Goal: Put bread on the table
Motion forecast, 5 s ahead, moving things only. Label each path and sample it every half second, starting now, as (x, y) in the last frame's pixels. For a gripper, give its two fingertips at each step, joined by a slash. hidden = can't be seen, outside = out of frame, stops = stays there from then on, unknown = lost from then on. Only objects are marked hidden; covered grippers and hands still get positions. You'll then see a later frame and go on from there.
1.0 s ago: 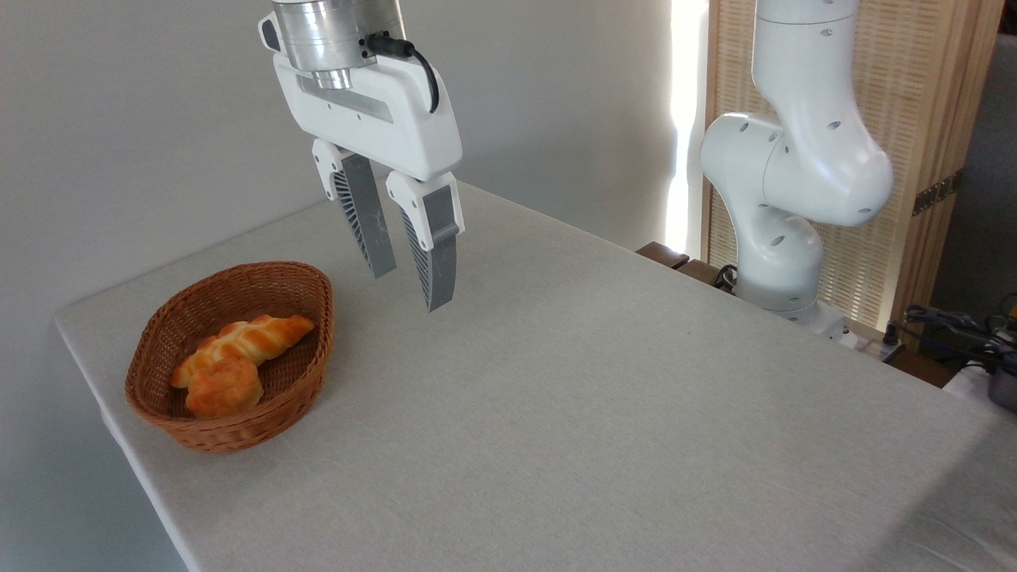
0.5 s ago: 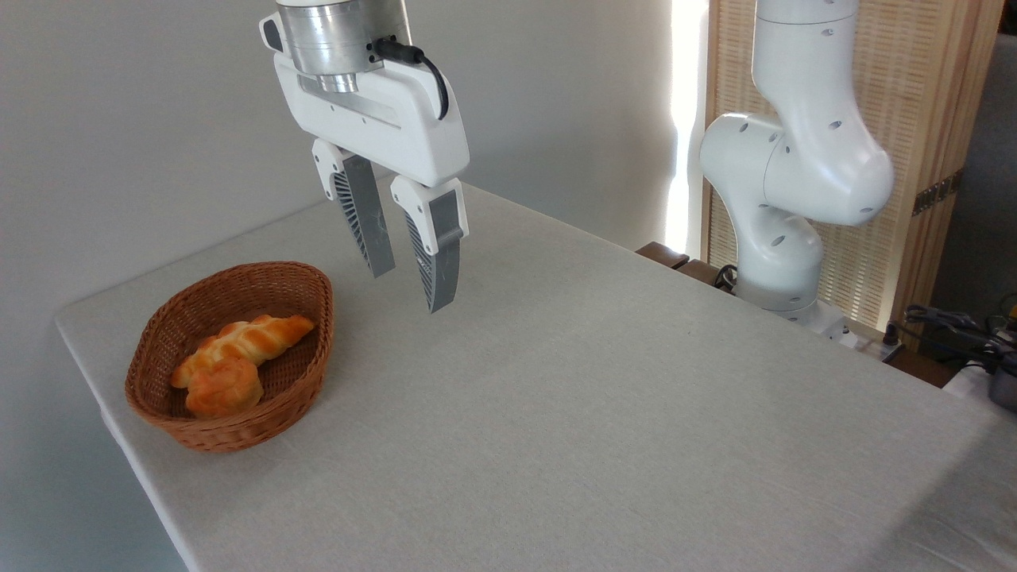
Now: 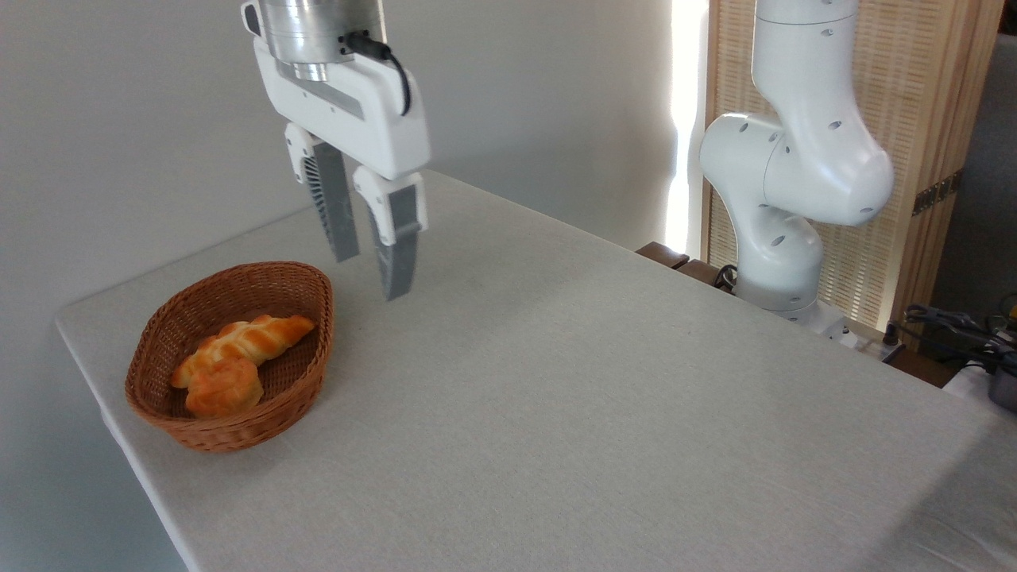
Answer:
round orange bread bun: (224, 384) (224, 384) (224, 384) (224, 385) (224, 385) (224, 383) (201, 359) (243, 372) (328, 409) (412, 445) (429, 453)
robot gripper: (392, 299)/(342, 261) (277, 307)/(256, 267) (226, 364)/(215, 317) (225, 404)/(222, 357) (228, 416)/(226, 374) (227, 410)/(226, 380) (210, 377)/(203, 347) (245, 374)/(240, 340) (313, 390)/(317, 351) (382, 407)/(395, 362) (400, 379)/(392, 334)

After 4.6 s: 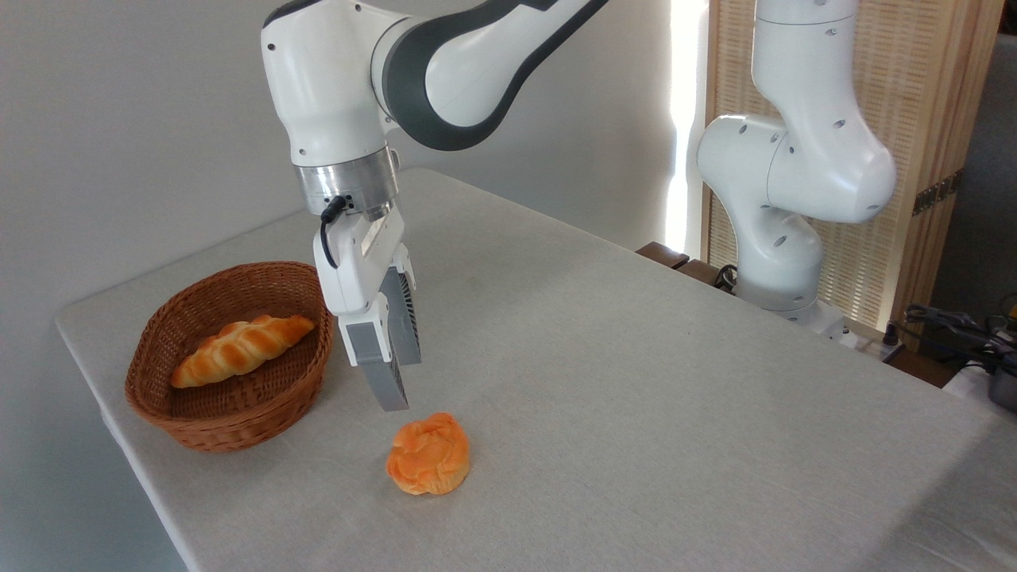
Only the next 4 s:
robot gripper: (396, 410)/(410, 364) (401, 372)/(388, 326) (406, 333)/(365, 289) (426, 331)/(370, 288) (440, 332)/(380, 289) (443, 329)/(383, 286) stops

